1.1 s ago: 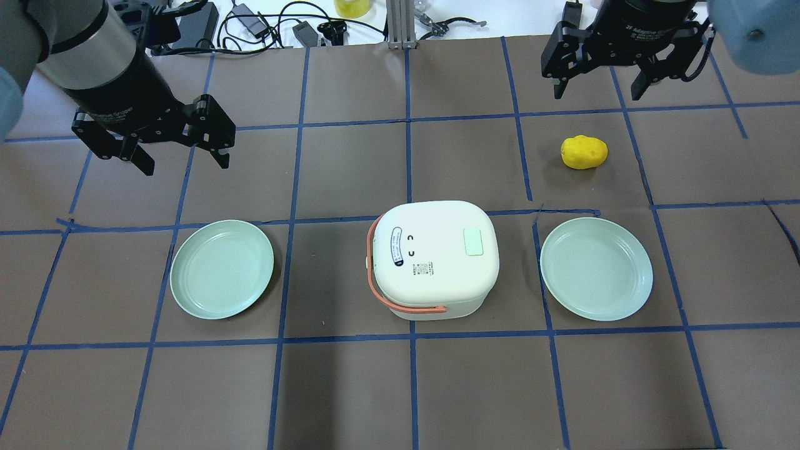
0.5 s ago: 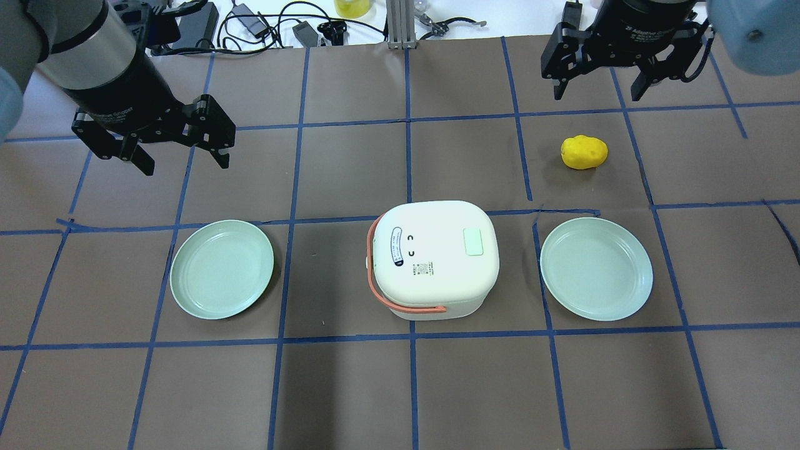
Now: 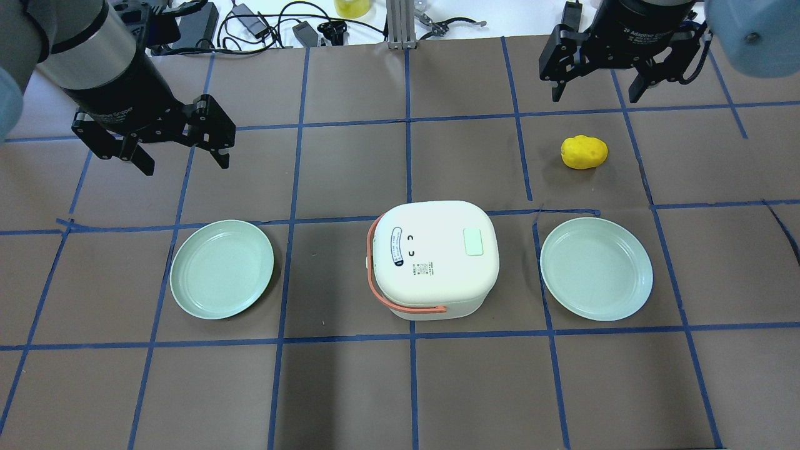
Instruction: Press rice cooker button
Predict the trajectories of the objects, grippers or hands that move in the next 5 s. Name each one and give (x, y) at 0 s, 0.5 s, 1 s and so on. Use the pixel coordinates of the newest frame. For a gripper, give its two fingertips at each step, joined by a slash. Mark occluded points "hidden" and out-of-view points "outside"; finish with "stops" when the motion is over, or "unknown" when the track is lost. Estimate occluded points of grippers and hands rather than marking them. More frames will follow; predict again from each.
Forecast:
white rice cooker lid: (435, 251) (435, 251) (435, 251) (435, 251) (435, 251) (435, 251) (435, 251) (435, 251) (435, 249) (419, 236) (403, 231)
robot's right gripper: (559, 95)/(630, 96) (554, 105)/(622, 107) (525, 172)/(551, 171) (486, 217)/(499, 217) (479, 235)/(489, 235) (479, 239)/(481, 239) (476, 241)/(478, 241) (473, 245)/(476, 245) (470, 233)/(488, 231) (475, 172)/(535, 167) (527, 112)/(592, 109)

